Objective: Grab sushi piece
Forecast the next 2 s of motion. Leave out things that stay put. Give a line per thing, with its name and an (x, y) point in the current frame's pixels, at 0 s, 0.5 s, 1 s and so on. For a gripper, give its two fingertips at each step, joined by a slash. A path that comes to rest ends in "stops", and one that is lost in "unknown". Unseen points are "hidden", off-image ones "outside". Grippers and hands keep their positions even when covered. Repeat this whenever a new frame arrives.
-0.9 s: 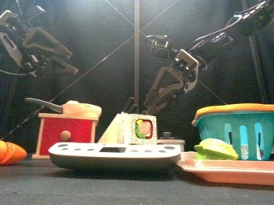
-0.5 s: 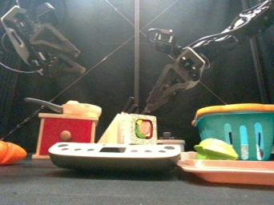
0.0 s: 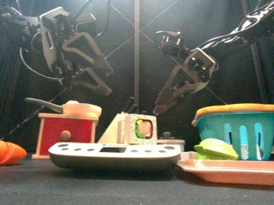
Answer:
left gripper: (110, 73)/(110, 92) (115, 90)/(117, 106) (120, 109)/(119, 120) (122, 122)/(120, 130) (123, 129)/(120, 136)
right gripper: (156, 106)/(155, 114) (161, 104)/(160, 114) (164, 103)/(162, 115) stops

